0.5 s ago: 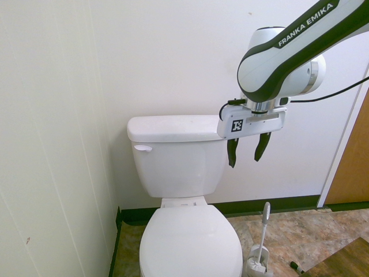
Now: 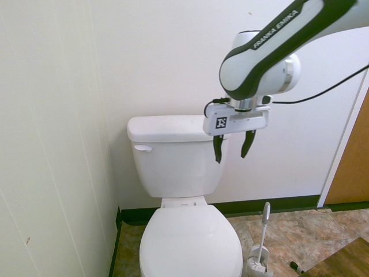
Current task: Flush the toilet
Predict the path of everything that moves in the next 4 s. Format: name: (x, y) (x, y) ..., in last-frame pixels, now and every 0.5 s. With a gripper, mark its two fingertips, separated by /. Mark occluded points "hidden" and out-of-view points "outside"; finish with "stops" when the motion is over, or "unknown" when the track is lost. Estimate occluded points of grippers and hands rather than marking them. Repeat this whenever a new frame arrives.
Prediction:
robot gripper: (219, 163)/(243, 158) (184, 156)/(207, 153) (149, 150)/(172, 148) (136, 147)/(154, 146) (137, 146)/(147, 146) (141, 147)/(143, 147) (141, 151)/(142, 151) stops

